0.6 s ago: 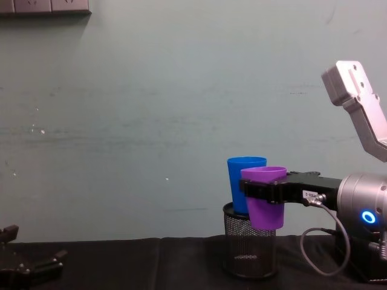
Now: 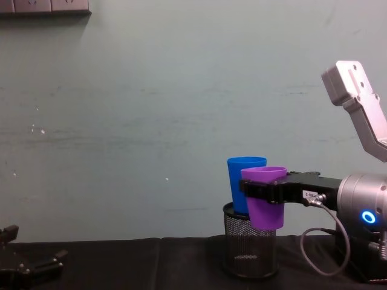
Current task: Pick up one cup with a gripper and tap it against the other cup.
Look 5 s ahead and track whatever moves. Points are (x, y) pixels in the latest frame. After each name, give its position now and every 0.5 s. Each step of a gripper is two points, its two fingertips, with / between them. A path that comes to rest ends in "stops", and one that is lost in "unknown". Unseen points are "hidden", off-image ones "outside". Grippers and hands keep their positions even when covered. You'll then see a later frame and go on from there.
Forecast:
purple plastic cup: (264, 198) (264, 198) (264, 198) (264, 198) (264, 198) (264, 198) (264, 198) (264, 198) (264, 201) (264, 224) (272, 269)
right gripper: (241, 185)/(273, 179) (241, 185)/(273, 179) (241, 185)/(273, 179) (241, 185)/(273, 179) (241, 185)/(273, 179) (241, 185)/(273, 179) (241, 185)/(273, 179) (241, 185)/(273, 179) (241, 189)/(273, 182) (238, 213)/(276, 203) (238, 265)/(287, 249)

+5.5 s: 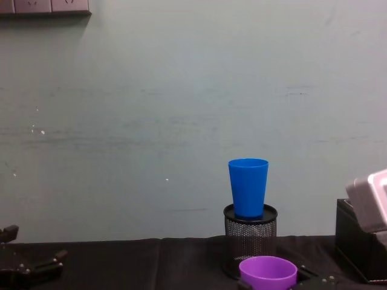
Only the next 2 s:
right gripper: (239, 286)/(284, 269) (242, 263)/(291, 242) (287, 208)/(341, 196) (321, 222)/(375, 211) (324, 225)/(378, 213)

